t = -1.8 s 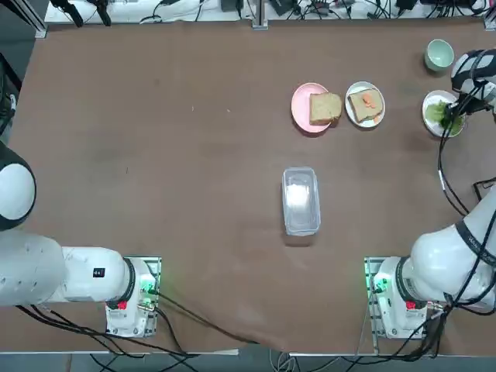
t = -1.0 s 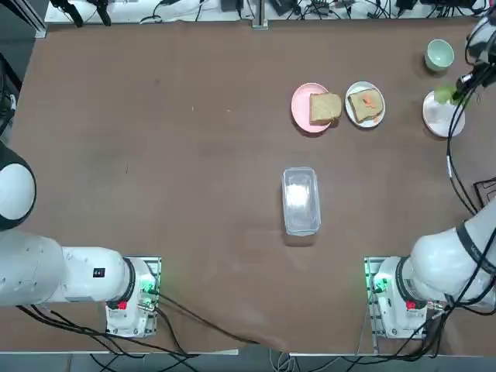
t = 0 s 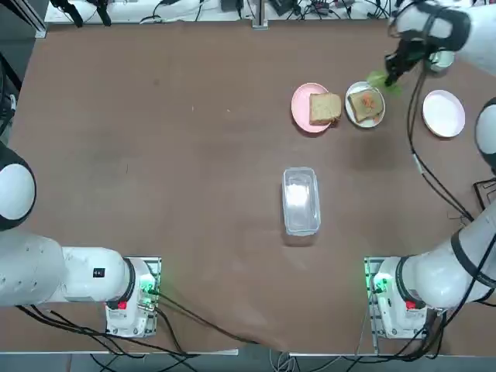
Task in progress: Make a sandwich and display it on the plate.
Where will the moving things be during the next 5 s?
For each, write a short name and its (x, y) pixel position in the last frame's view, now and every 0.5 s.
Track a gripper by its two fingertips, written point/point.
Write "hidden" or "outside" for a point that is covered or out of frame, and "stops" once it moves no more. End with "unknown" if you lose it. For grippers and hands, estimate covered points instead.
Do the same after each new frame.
green lettuce leaf: (384, 83) (378, 92) (373, 99) (373, 101) stops
right gripper: (386, 84)/(389, 85) (381, 91)/(384, 92) (377, 97)/(380, 98) (377, 99)/(380, 100) (376, 102)/(379, 102) (373, 102)/(384, 98) (371, 93)/(389, 86) (360, 82)/(379, 80) (342, 86)/(361, 91) (332, 99)/(350, 107) (331, 106)/(349, 113)

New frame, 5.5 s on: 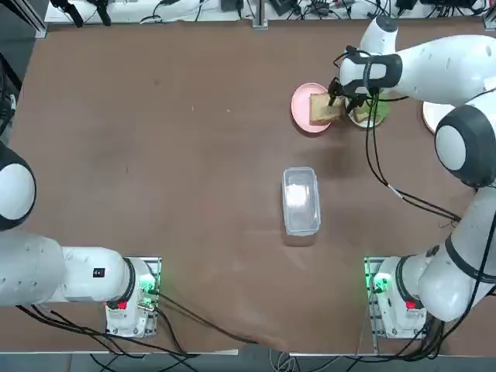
plain bread slice: (325, 109) (325, 109) (325, 109) (325, 109) (325, 106) (324, 104) (324, 101) (335, 82) (359, 76) (378, 75) (379, 88)
right gripper: (329, 105)/(347, 113) (329, 106)/(346, 113) (329, 106)/(346, 113) (330, 107)/(342, 113) (331, 105)/(340, 110) (332, 102)/(339, 107) (333, 99)/(338, 103) (346, 78)/(350, 82) (372, 70)/(376, 74) (392, 67)/(396, 71) (392, 79)/(396, 82)

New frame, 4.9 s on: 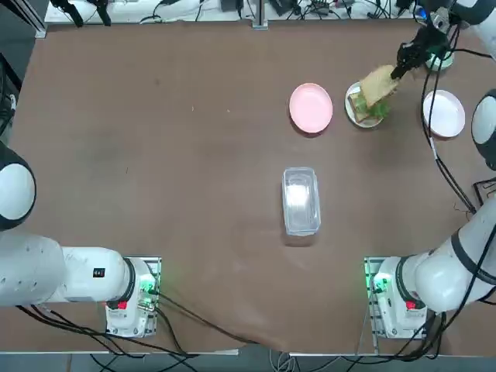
plain bread slice: (379, 85) (377, 90) (375, 91) (375, 93) (374, 96) (374, 98) stops
right gripper: (392, 77)/(397, 80) (390, 82)/(395, 84) (389, 83)/(393, 86) (388, 86)/(393, 89) (388, 88)/(392, 91) (388, 91)/(392, 94) (390, 84)/(397, 87) (393, 74)/(404, 77) (396, 64)/(411, 67) outside outside

